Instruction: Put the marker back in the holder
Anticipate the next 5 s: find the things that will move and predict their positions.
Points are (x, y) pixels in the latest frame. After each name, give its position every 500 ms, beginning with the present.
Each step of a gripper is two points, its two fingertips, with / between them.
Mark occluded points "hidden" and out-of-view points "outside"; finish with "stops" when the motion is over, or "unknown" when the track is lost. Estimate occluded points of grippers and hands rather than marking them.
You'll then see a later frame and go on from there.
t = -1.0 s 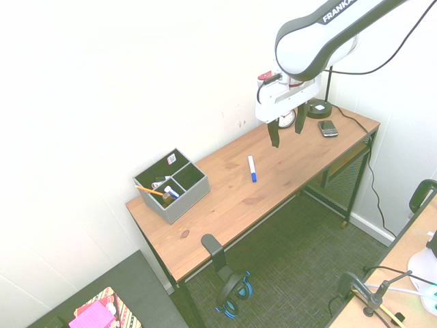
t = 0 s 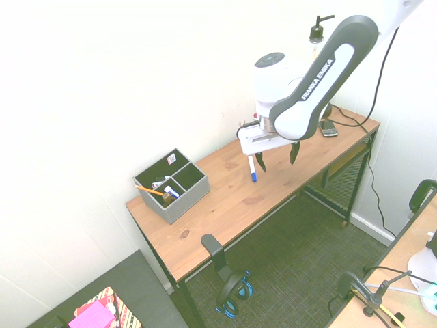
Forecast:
white marker with blue cap: (252, 169) (252, 169) (252, 169) (254, 169) (248, 170) (219, 162) (196, 171) (192, 177) (192, 178) (192, 183) (192, 184)
robot gripper: (265, 172)/(292, 164) (252, 177)/(275, 173) (249, 179)/(265, 176) (253, 178)/(260, 176) (247, 178)/(252, 177) (216, 165)/(222, 166) (192, 174)/(198, 175) (187, 180)/(193, 181) (187, 178)/(195, 180) (181, 168)/(199, 172) (211, 160)/(237, 158)

